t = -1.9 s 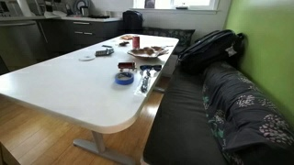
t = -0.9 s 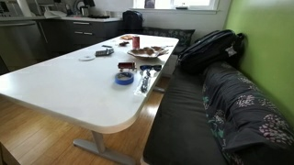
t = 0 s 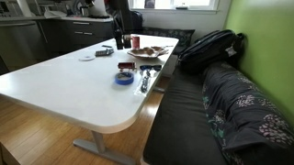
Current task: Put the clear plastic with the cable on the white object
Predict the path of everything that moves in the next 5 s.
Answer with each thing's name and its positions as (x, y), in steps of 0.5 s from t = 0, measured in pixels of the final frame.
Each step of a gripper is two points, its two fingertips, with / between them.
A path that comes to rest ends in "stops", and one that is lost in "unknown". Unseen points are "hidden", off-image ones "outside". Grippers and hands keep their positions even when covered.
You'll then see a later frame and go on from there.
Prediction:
clear plastic bag with black cable: (145, 82) (145, 82) (145, 82) (145, 82) (145, 82) (145, 82) (145, 82) (145, 82) (145, 82) (145, 82) (146, 74)
gripper: (129, 48)/(121, 50) (133, 48)/(124, 50) (134, 60)/(118, 58) (145, 63)/(125, 60) (147, 60)/(129, 59) (153, 75)/(134, 75) (156, 72)/(137, 73) (155, 74)/(139, 75) (151, 79)/(140, 80) (145, 80)/(144, 80) (147, 74)/(147, 74)

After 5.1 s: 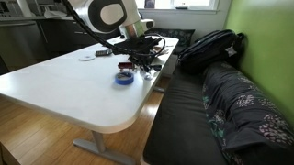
clear plastic bag with black cable: (146, 73) (135, 59) (104, 62) (99, 62) (74, 58) (70, 57) (95, 60) (91, 57) (76, 56) (77, 52) (80, 48)
gripper: (147, 72)/(147, 72) (136, 56)/(136, 56) (103, 60)/(103, 60) (98, 62)/(98, 62) (75, 56)/(75, 56) (68, 54)/(68, 54) (98, 59)/(98, 59) (92, 55)/(91, 55) (75, 54)/(75, 54) (77, 49)/(77, 49) (82, 44)/(82, 44)

